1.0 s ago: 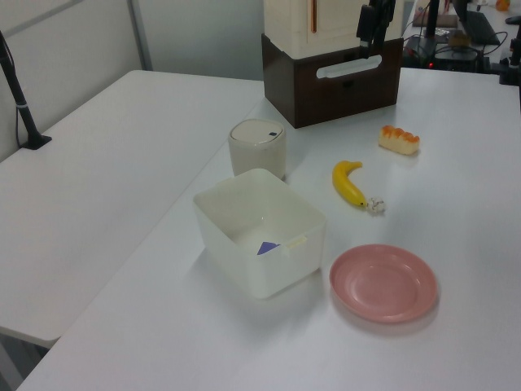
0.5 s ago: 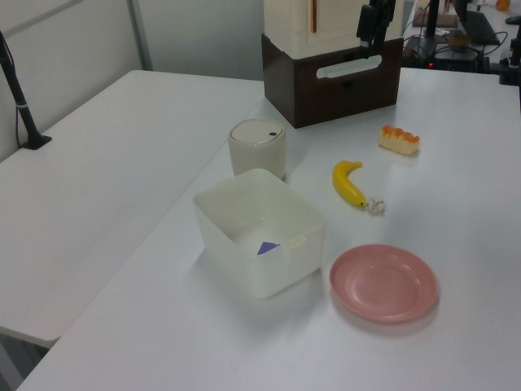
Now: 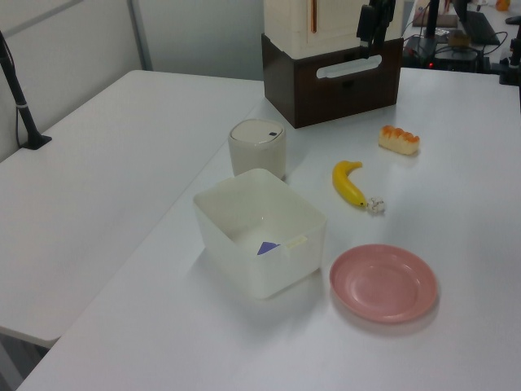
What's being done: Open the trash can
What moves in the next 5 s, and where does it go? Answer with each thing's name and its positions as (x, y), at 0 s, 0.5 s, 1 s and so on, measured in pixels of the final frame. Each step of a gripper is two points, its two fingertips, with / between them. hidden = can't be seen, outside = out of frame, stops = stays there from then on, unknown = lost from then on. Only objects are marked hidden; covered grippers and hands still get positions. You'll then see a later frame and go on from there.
gripper: (377, 46)/(363, 58) (377, 47)/(363, 59) (377, 48)/(363, 60) (377, 48)/(362, 61) (375, 56)/(361, 69) (374, 78)/(362, 90) (360, 90)/(358, 94) (334, 102)/(333, 103) (308, 107)/(308, 108) (282, 100)/(281, 101) (272, 117)/(271, 118)

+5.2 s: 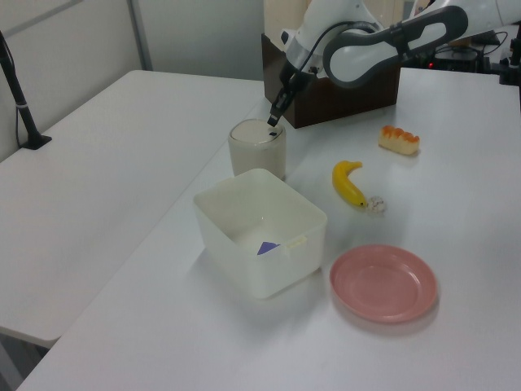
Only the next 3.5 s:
small beige trash can: (257, 151) (257, 151) (257, 151) (256, 144) (256, 140) stops
gripper: (272, 123)/(271, 124) (272, 127)/(271, 128) (272, 127)/(271, 128) (268, 101)/(268, 102) (289, 87)/(287, 88) (330, 74)/(324, 79) (358, 59)/(347, 72) (374, 52)/(363, 65)

